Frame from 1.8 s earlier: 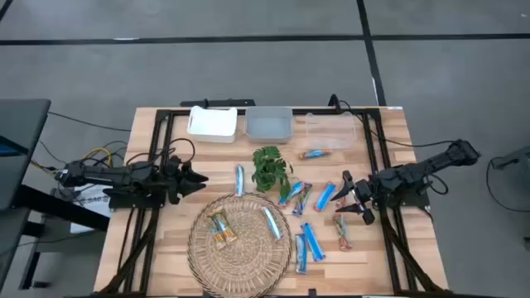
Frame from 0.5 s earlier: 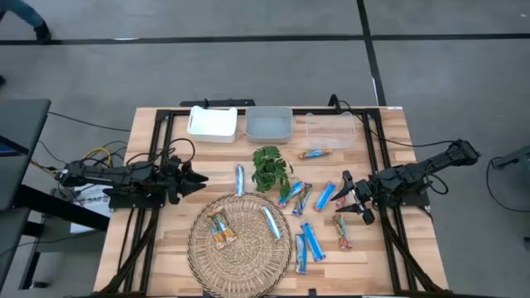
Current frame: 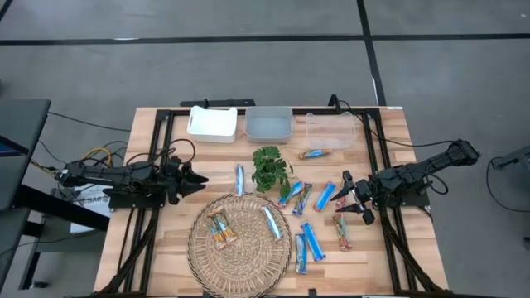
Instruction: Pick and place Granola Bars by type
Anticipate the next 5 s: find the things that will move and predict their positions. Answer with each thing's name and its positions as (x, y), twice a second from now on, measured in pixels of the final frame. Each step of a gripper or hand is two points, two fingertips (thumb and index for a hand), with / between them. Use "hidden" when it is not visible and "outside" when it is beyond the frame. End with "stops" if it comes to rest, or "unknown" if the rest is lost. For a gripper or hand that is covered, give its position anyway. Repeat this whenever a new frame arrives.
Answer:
robot's left gripper: (208, 180)/(206, 186) (209, 179)/(207, 189) (222, 176)/(220, 187) (236, 180)/(229, 186) (245, 186)/(238, 191) (246, 186)/(239, 191) (244, 189)/(242, 191) (245, 185)/(245, 186) (246, 180)/(246, 181) (232, 139)/(233, 140) (207, 104)/(208, 105)

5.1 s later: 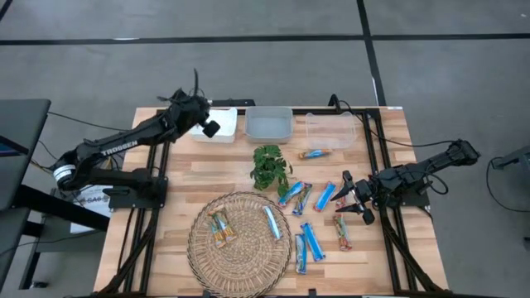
orange and blue granola bar: (216, 231) (216, 231) (216, 231) (216, 231) (216, 231) (216, 231) (216, 231) hidden hidden hidden (239, 196)
robot's left gripper: (208, 104)/(209, 105) (219, 116)/(219, 117) (218, 111)/(221, 119) (233, 139)/(232, 149) (212, 196)/(206, 205) (206, 220)/(197, 226) (213, 231)/(205, 235) (219, 230)/(212, 234) (218, 230)/(214, 232) (224, 235)/(223, 236) (250, 195)/(250, 196)

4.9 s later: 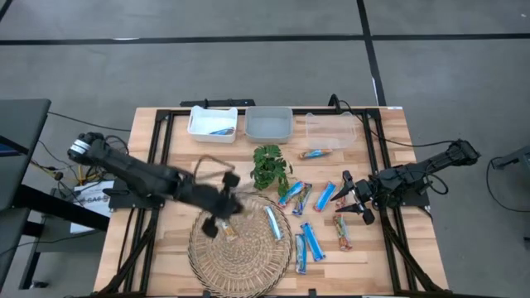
orange and blue granola bar: (238, 211) (247, 134) (221, 102) hidden hidden (220, 123) stops
robot's left gripper: (245, 210)/(245, 211) (252, 131)/(252, 133) (220, 97)/(220, 99) (216, 106)/(217, 107) (222, 119)/(222, 120) (221, 117)/(223, 122) (233, 108)/(234, 114) (238, 152)/(236, 160) (214, 208)/(209, 213) (220, 221)/(214, 225) (228, 224)/(220, 229)

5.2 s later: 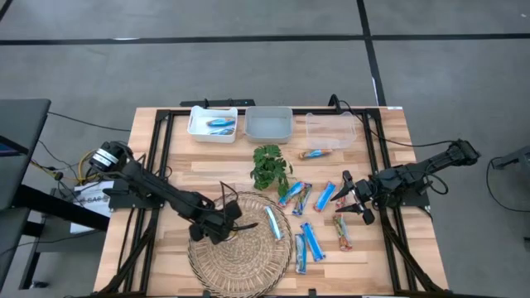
orange granola bar: (225, 223) hidden hidden hidden (248, 204) (252, 144) hidden hidden hidden hidden (220, 127)
robot's left gripper: (231, 224)/(221, 228) (230, 227)/(221, 231) (229, 223)/(222, 227) (229, 225)/(228, 226) (251, 220)/(249, 222) (265, 140)/(264, 143) (227, 98)/(228, 101) (221, 115)/(221, 118) (221, 118)/(222, 122) (223, 112)/(225, 121) (245, 133)/(243, 144)

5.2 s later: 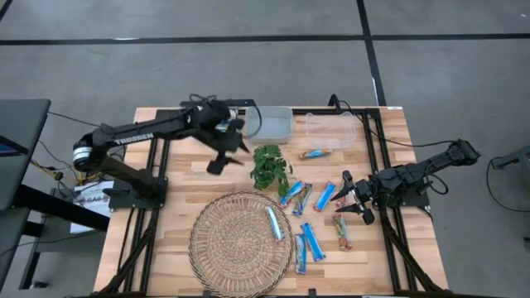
blue and white granola bar: (273, 223) (273, 223) (273, 223) (274, 224) (275, 224) (275, 224) (278, 221) (277, 200) (267, 157) (243, 115) (220, 107)
robot's left gripper: (249, 153)/(244, 163) (250, 199)/(241, 207) (266, 209)/(258, 216) (275, 217)/(267, 224) (281, 220)/(273, 226) (278, 221)/(274, 225) (279, 221)/(278, 222) (287, 207)/(286, 209) (272, 158)/(272, 161) (243, 108)/(244, 110) (215, 109)/(216, 111)

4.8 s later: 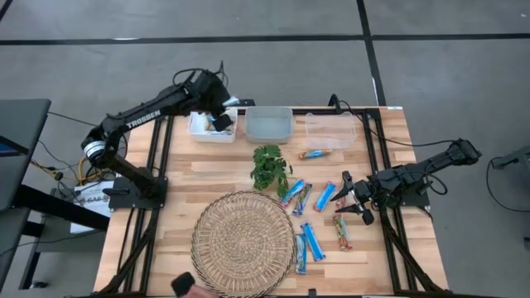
blue and white granola bar: (224, 104) (213, 111) (214, 118) (217, 124) stops
operator's hand: (181, 296)/(188, 292) (170, 296)/(176, 287) (191, 296)/(185, 278) (191, 296)/(187, 275) outside outside outside outside outside outside outside
robot's left gripper: (225, 105)/(226, 107) (210, 110)/(211, 112) (216, 115)/(217, 118) (216, 111)/(219, 118) (231, 112)/(234, 120) (224, 156)/(224, 166) (211, 175)/(209, 185) (200, 171)/(198, 181) (205, 165)/(204, 174) (207, 168)/(207, 177) (208, 168)/(207, 177)

